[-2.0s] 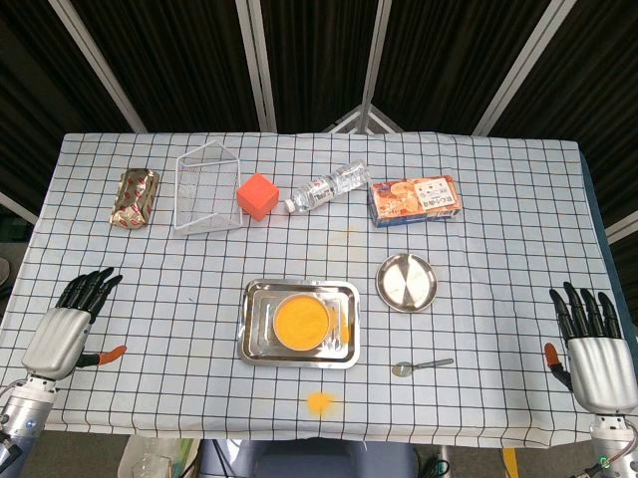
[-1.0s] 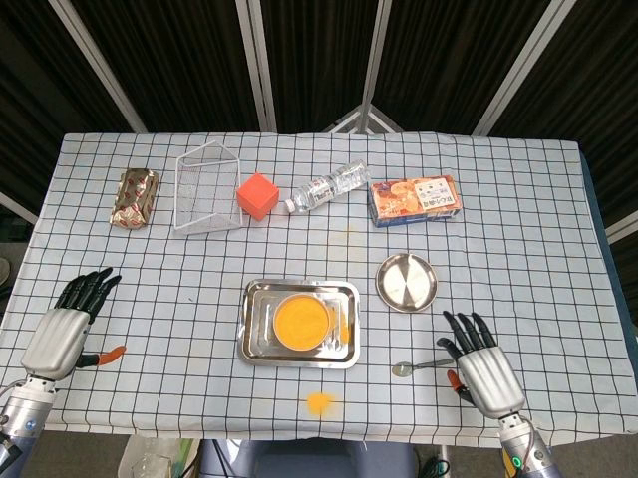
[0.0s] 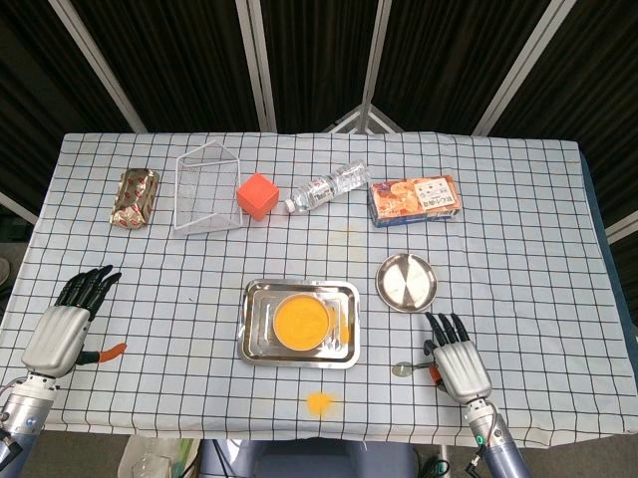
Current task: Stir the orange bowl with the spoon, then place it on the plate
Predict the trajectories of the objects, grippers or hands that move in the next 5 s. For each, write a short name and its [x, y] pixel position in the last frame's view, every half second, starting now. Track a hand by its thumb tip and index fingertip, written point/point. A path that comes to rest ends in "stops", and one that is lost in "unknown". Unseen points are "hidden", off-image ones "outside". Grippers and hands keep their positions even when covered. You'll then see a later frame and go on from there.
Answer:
metal spoon: [421, 366] [421, 366] [421, 367] [421, 370] [418, 356] [406, 326] [369, 312] [329, 319] [313, 322] stops
right robot hand: [433, 367]/[426, 352] [431, 371]/[425, 356] [431, 372]/[426, 361] [430, 373]/[428, 364] [428, 359]/[426, 350] [414, 329]/[413, 320] [378, 315]/[376, 306] [339, 322]/[336, 312] [323, 324]/[319, 314] [322, 326]/[317, 314] [329, 328]/[323, 312]

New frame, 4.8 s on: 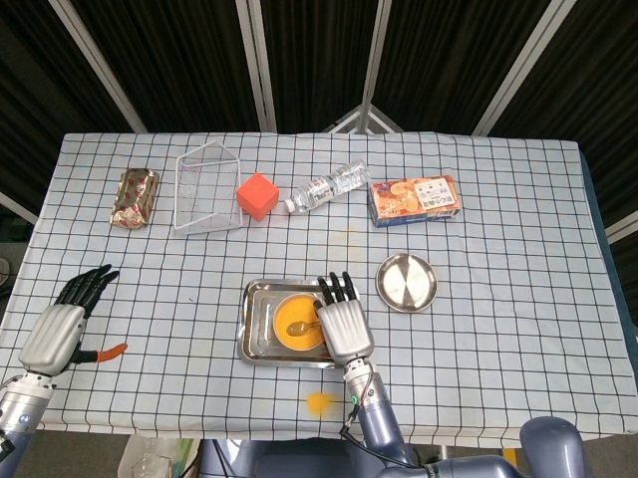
right robot hand: [324, 329]/[318, 314] [336, 328]/[330, 310] [347, 328]/[343, 309] [349, 326]/[345, 308] [346, 326]/[342, 310] [341, 327]/[339, 312] [338, 328]/[336, 313] stops

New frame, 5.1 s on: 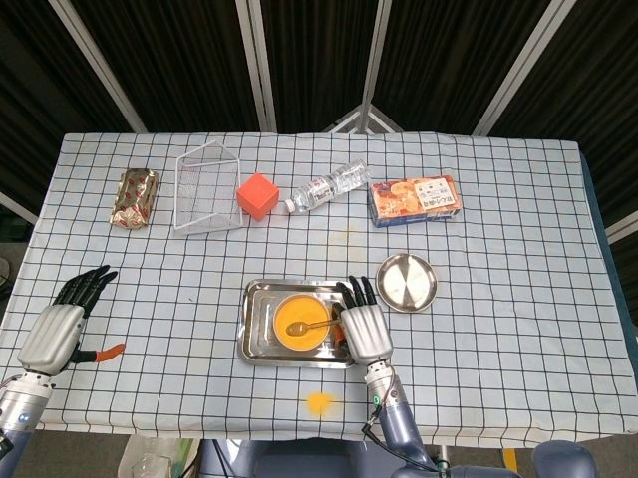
metal spoon: [316, 325] [317, 330] [317, 328] [317, 316] [324, 304] [326, 300] [317, 304] [315, 306] stops
right robot hand: [337, 328]/[335, 316] [338, 325]/[336, 317] [338, 323]/[335, 315] [340, 310]/[337, 302] [347, 299]/[343, 291] [346, 295]/[342, 288] [336, 299]/[331, 293] [331, 302]/[326, 296] [328, 308]/[323, 301] [333, 310]/[328, 304] [334, 303]/[329, 297]

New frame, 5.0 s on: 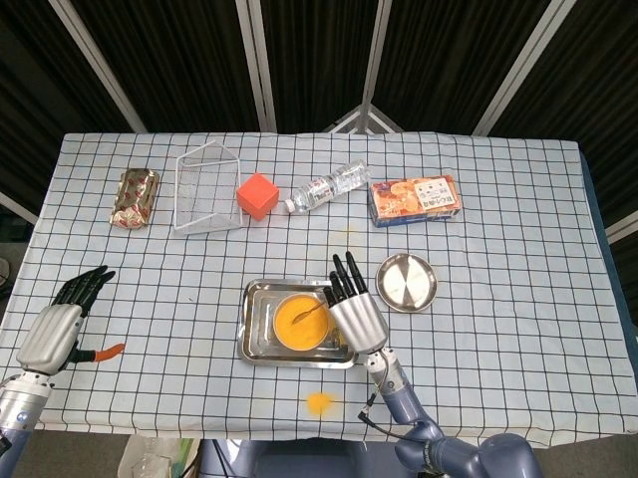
metal spoon: [315, 309] [316, 299] [320, 296] [320, 306] [322, 313] [319, 312] [323, 313] [330, 314] [325, 316] [317, 312] [313, 308]
right robot hand: [334, 303]/[329, 297] [333, 294]/[328, 288] [336, 292]/[331, 286] [338, 302]/[333, 296] [340, 309]/[335, 303] [338, 306]/[333, 299] [340, 308]/[336, 302] [347, 309]/[343, 303] [342, 309]/[337, 304] [332, 305]/[328, 299] [330, 303]/[325, 297]

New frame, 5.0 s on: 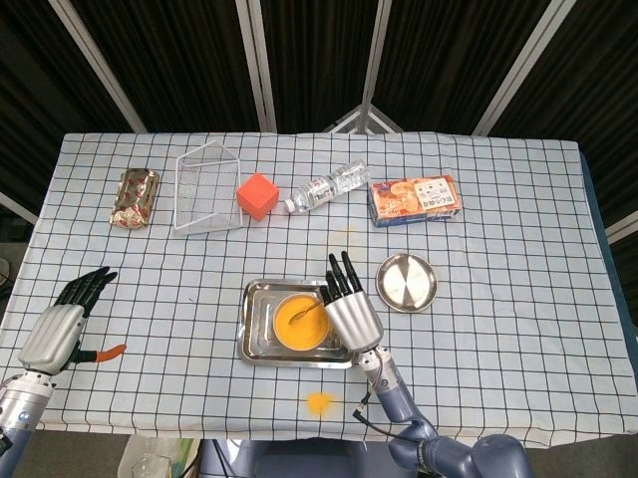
metal spoon: [313, 308] [329, 311] [333, 313] [329, 312] [319, 309] [316, 305] [320, 297] [322, 298] [320, 305] stops
right robot hand: [330, 303]/[325, 297] [347, 306]/[342, 300] [351, 307]/[347, 301] [346, 305]/[342, 298] [337, 302]/[333, 296] [334, 299]/[329, 293] [337, 292]/[333, 286] [338, 293]/[334, 287] [336, 301]/[331, 295] stops

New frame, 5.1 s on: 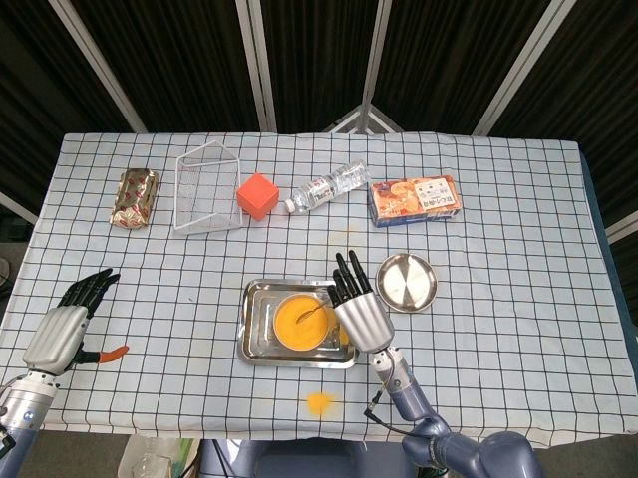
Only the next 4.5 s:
metal spoon: [319, 308] [325, 311] [324, 310] [326, 309] [346, 292] [408, 281] [416, 284] stops
right robot hand: [337, 302]/[332, 296] [340, 306]/[335, 300] [342, 304]/[338, 298] [344, 303]/[340, 297] [365, 286]/[361, 280] [423, 277]/[419, 270] [431, 280]/[428, 273] [433, 283]/[428, 250] [450, 288]/[441, 247] [514, 327]/[511, 275]

